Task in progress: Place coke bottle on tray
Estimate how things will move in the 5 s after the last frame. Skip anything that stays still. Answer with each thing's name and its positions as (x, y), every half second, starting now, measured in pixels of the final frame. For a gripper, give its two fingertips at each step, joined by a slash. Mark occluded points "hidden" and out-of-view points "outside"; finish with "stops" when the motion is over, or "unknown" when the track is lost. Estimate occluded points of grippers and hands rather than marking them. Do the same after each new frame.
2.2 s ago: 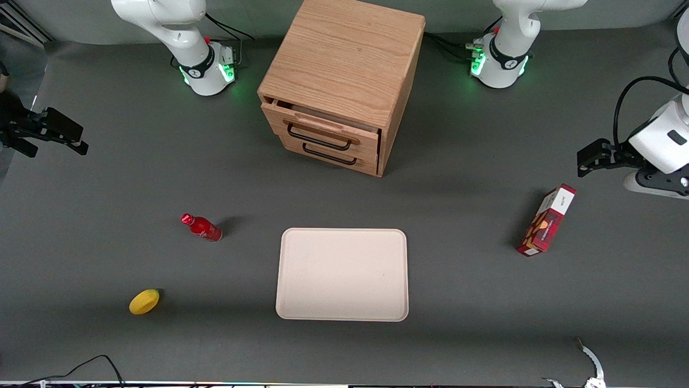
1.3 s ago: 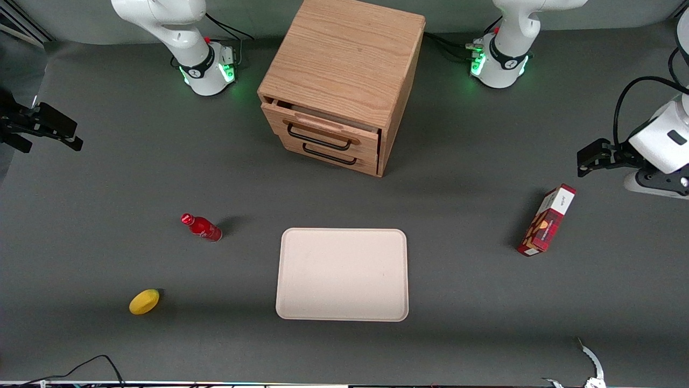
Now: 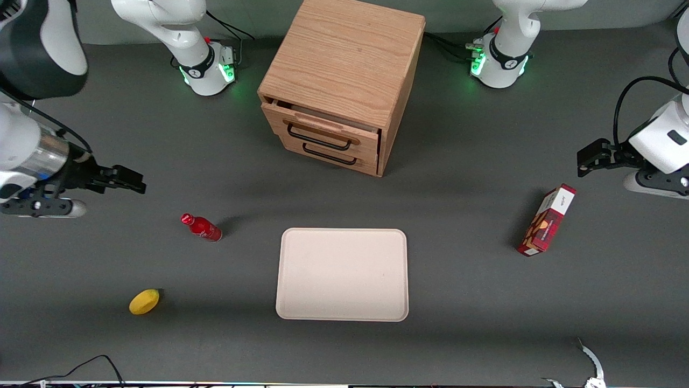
red coke bottle: (202, 227) (202, 227) (202, 227) (202, 227) (202, 227) (202, 227) (202, 227) (201, 228) (185, 219) (164, 201) (192, 195)
gripper: (107, 190)/(144, 190) (135, 200)/(169, 200) (148, 206)/(180, 207) (163, 213)/(193, 213) (171, 217)/(201, 216) (176, 218)/(203, 218) (181, 219)/(199, 219) (185, 219)/(195, 219) (166, 211)/(177, 210) (138, 184)/(151, 184) (159, 180)/(172, 180)

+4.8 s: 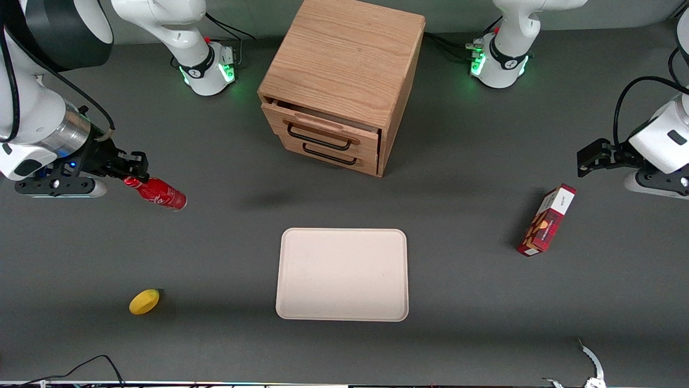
red coke bottle: (158, 193) (227, 198) (265, 233) (272, 269) (289, 281) (290, 289) (291, 291) stops
gripper: (134, 180)/(147, 179) (207, 186)/(220, 186) (250, 222)/(262, 223) (255, 260)/(267, 261) (275, 272)/(286, 272) (276, 280)/(287, 280) (278, 281)/(289, 281) (268, 281)/(297, 281) (266, 281)/(299, 281) (254, 274)/(289, 276) (195, 245)/(232, 251)

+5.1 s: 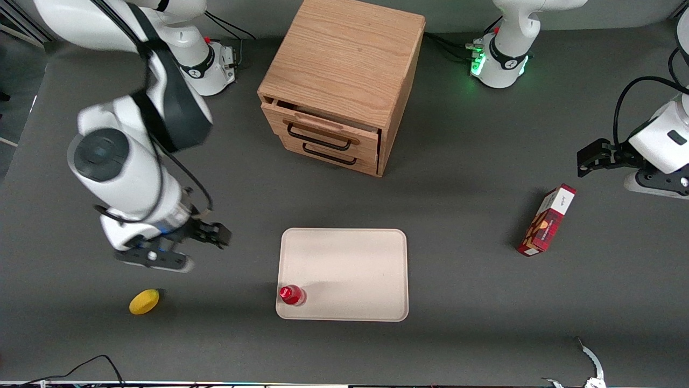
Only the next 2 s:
gripper: (185, 240)/(223, 246) (94, 193)/(135, 198) (68, 187)/(112, 185) (66, 184)/(113, 179) (61, 181)/(108, 176)

